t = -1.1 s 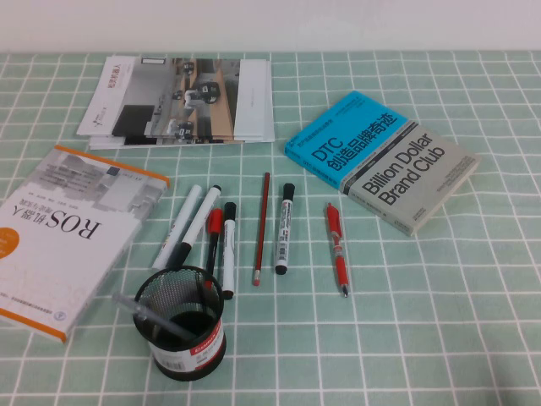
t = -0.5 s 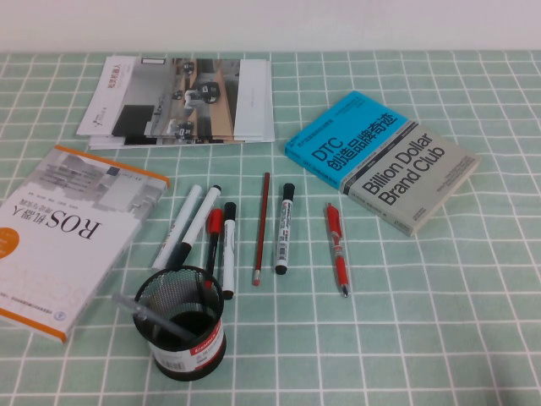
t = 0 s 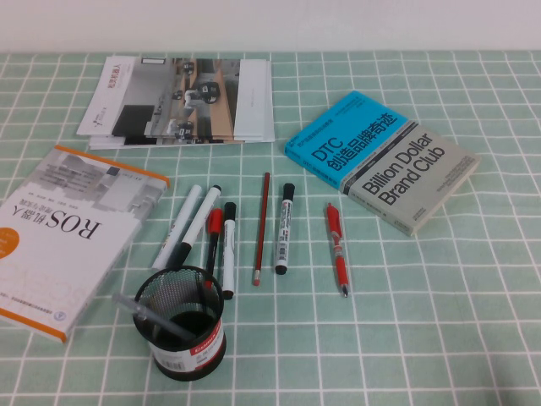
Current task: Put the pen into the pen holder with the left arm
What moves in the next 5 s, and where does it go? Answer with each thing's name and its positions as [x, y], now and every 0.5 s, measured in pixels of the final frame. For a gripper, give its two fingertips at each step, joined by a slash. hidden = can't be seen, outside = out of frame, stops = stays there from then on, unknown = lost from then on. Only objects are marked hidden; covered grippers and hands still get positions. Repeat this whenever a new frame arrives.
black robot gripper: outside outside outside outside outside [176, 215]/[205, 195] [178, 224]/[199, 209] [180, 234]/[192, 224] [153, 202]/[167, 198] [119, 161]/[138, 163] [117, 164]/[138, 170]

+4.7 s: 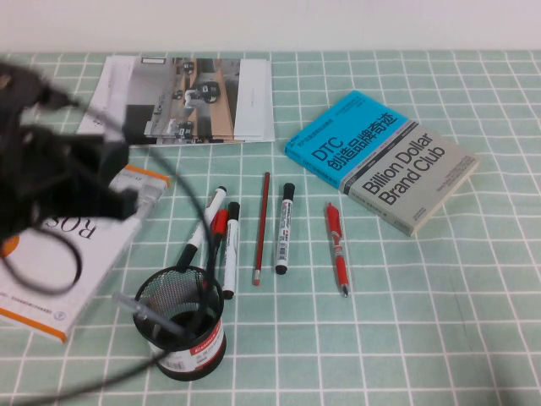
all-white marker pen: hidden hidden [150, 215] [158, 241] [175, 276] [201, 316] stops
black robot gripper: [106, 144]/[127, 149] [124, 178]/[146, 184] [142, 212]/[165, 218] [148, 233]/[170, 239] [150, 244]/[176, 251] [139, 236]/[171, 245] [105, 250]/[119, 256] [82, 294]/[95, 301] [85, 303]/[96, 310] outside outside

